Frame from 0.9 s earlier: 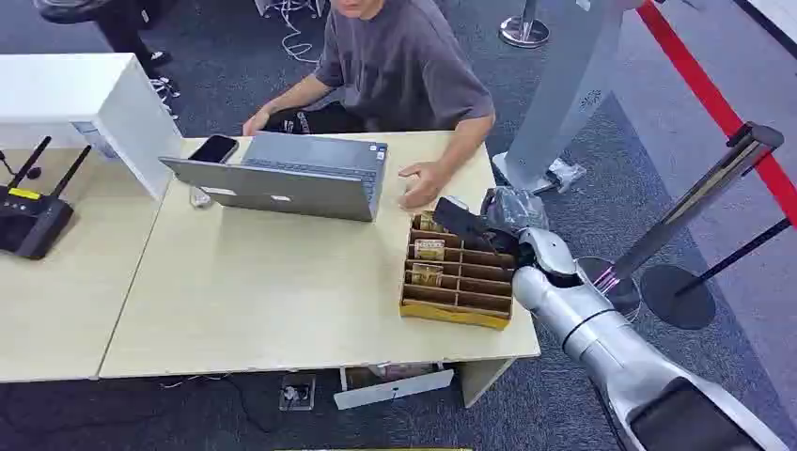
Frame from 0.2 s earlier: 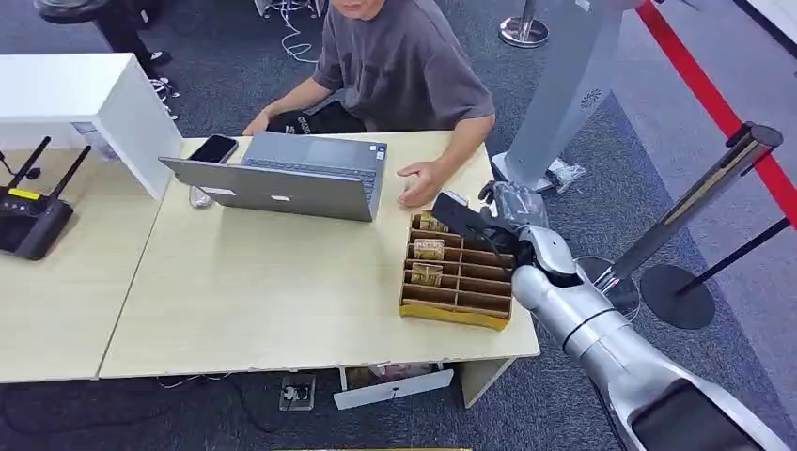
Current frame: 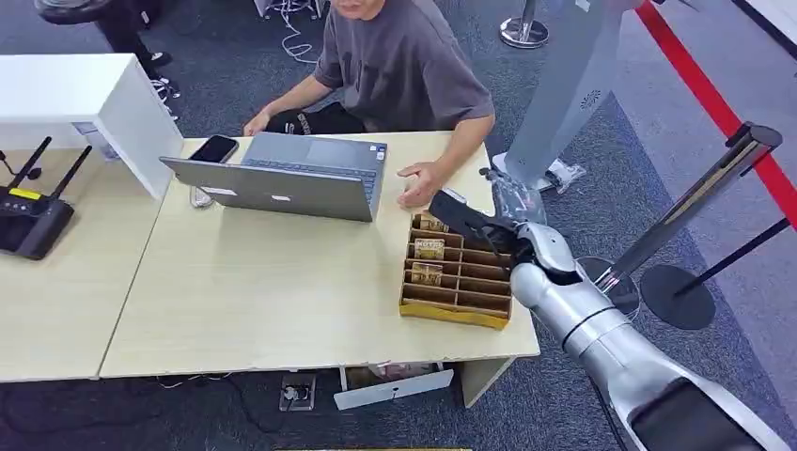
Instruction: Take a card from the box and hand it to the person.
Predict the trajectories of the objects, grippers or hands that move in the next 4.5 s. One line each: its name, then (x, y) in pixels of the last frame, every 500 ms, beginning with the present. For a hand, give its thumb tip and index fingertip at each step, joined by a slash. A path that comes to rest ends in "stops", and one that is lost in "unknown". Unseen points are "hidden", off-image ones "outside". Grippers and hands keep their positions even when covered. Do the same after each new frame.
yellow and brown compartment box: (458, 270) (458, 270) (462, 268) (456, 264) (450, 260) (447, 258) (448, 257) (448, 257) (453, 268) (456, 276)
small yellow card: hidden hidden hidden hidden hidden hidden hidden hidden (514, 116) (511, 137)
five-fingered robot hand: (474, 216)/(481, 172) (477, 219)/(483, 176) (477, 219)/(479, 203) (477, 219)/(480, 206) (478, 219)/(481, 209) (478, 219)/(482, 211) (477, 214)/(479, 206) (472, 211)/(476, 201) (508, 146)/(511, 132) (518, 141)/(518, 126)
human hand on the right: (397, 173)/(397, 201) (397, 173)/(397, 201) (397, 173)/(398, 201) (397, 173)/(398, 201) (397, 173)/(398, 202) (397, 173)/(397, 202) (407, 176)/(403, 201) (416, 189)/(417, 198) (398, 206)/(401, 224) (429, 218)/(446, 234)

